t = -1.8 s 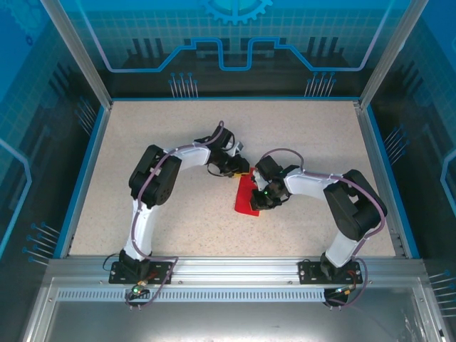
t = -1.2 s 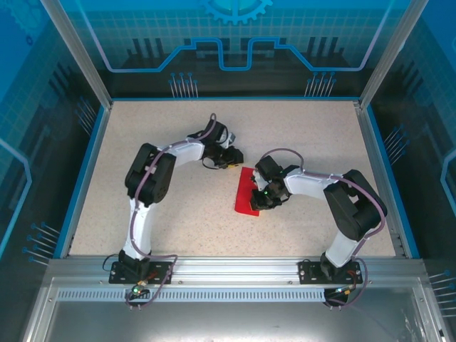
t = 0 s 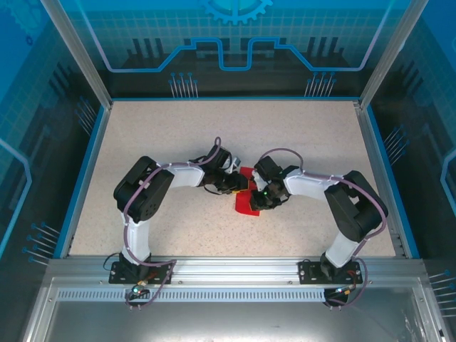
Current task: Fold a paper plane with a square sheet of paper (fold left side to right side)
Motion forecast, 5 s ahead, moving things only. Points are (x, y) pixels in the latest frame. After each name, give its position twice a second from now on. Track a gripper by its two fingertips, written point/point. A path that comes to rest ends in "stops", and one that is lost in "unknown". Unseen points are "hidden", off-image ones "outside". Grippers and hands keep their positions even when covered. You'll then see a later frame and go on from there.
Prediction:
robot's left gripper: (242, 191)/(247, 189) (242, 191)/(247, 189) (242, 191)/(247, 190) (242, 195)/(248, 193) (242, 199)/(247, 198) (239, 209)/(244, 208) (243, 205)/(248, 204) (244, 209)/(250, 209) (242, 218)/(246, 218) (240, 215)/(245, 215) (244, 188)/(249, 186)
robot's right gripper: (254, 208)/(256, 208) (255, 182)/(257, 182) (252, 183)/(254, 183) (252, 183)/(254, 183) (252, 183)/(254, 183) (252, 183)/(254, 184) (252, 184)/(254, 184) (252, 183)/(254, 184) (252, 183)/(254, 184) (251, 183)/(254, 184) (261, 184)/(275, 184)

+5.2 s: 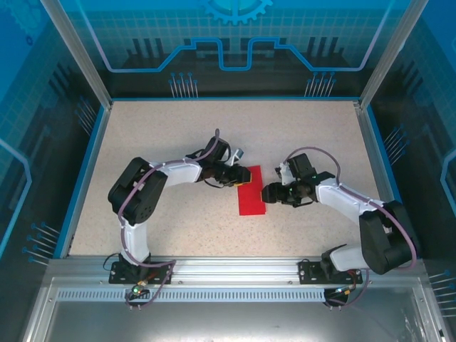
robot's left gripper: (246, 182)/(251, 181) (239, 183)/(246, 182) (242, 192)/(253, 196) (256, 210)/(270, 222) (253, 208)/(268, 222) (253, 206)/(268, 219) (259, 205)/(265, 211) (261, 208)/(261, 208) (259, 206)/(259, 206) (252, 201)/(252, 201) (248, 197)/(249, 197)
robot's right gripper: (263, 198)/(276, 199) (257, 194)/(267, 198) (256, 182)/(259, 183) (257, 183)/(258, 184) (257, 182)/(259, 183) (257, 182)/(259, 183) (257, 182)/(259, 184) (257, 181)/(260, 183) (259, 164)/(270, 169) (272, 192)/(274, 192) (259, 208)/(261, 208)

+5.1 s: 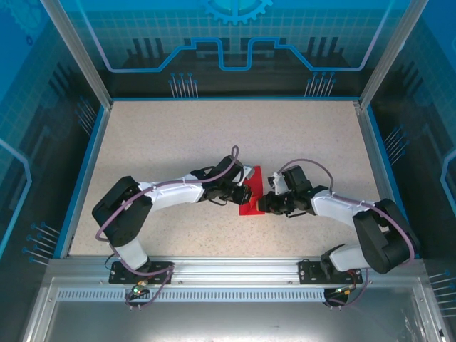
robot's left gripper: (249, 197)/(249, 197) (249, 195)/(250, 196) (248, 193)/(256, 195) (248, 197)/(254, 199) (249, 200)/(253, 201) (249, 200)/(249, 200) (245, 198)/(245, 198) (244, 198)/(244, 198) (242, 196)/(242, 196) (240, 196)/(240, 196) (238, 195)/(238, 195)

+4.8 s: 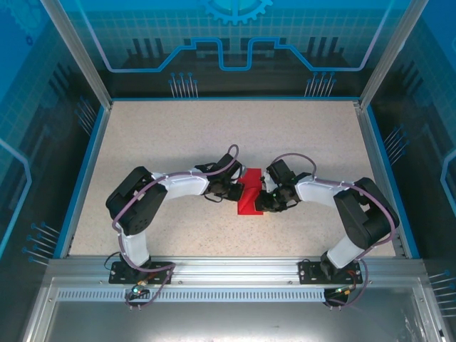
robot's left gripper: (238, 195)/(238, 195) (237, 195)/(237, 195) (237, 195)/(238, 195) (237, 195)/(237, 195) (237, 195)/(237, 195) (237, 195)/(237, 195) (237, 195)/(237, 195) (237, 194)/(237, 194) (235, 192)/(239, 193) (246, 200)/(247, 200) (245, 207)/(246, 207)
robot's right gripper: (257, 209)/(260, 209) (256, 209)/(259, 209) (256, 209)/(259, 209) (253, 199)/(255, 199) (246, 191)/(248, 192) (246, 193)/(248, 194) (249, 195)/(251, 196) stops

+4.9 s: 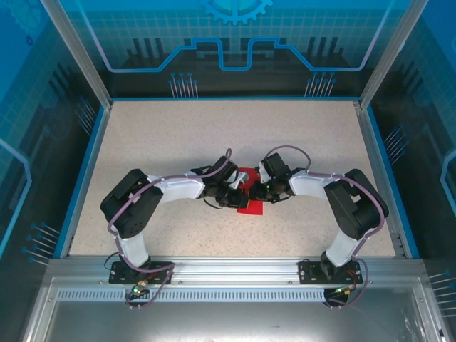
robot's right gripper: (251, 197)/(253, 198) (251, 197)/(253, 198) (251, 197)/(253, 198) (250, 196)/(251, 196) (245, 203)/(246, 203) (247, 202)/(248, 202) (253, 195)/(255, 195) (262, 190)/(264, 190) (262, 181)/(264, 181) (253, 197)/(254, 198) (253, 197)/(255, 197)

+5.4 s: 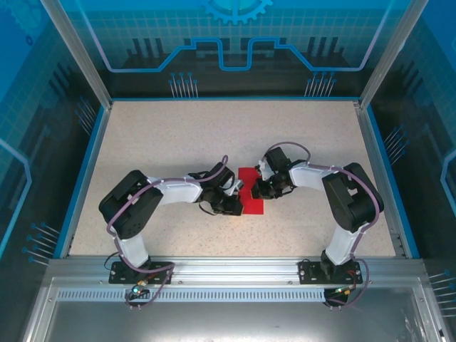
robot's left gripper: (240, 215)/(241, 215) (239, 215)/(239, 215) (238, 212)/(239, 212) (240, 212)/(241, 212) (240, 212)/(240, 212) (240, 212)/(240, 212) (241, 211)/(241, 211) (242, 210)/(242, 210) (242, 210)/(242, 210) (240, 205)/(245, 205) (239, 193)/(248, 192)
robot's right gripper: (253, 197)/(255, 197) (254, 197)/(255, 197) (254, 197)/(256, 197) (254, 197)/(255, 197) (248, 202)/(248, 202) (248, 204)/(248, 204) (254, 199)/(254, 199) (261, 193)/(261, 193) (266, 189)/(266, 189) (271, 179)/(275, 180) (270, 193)/(280, 196)

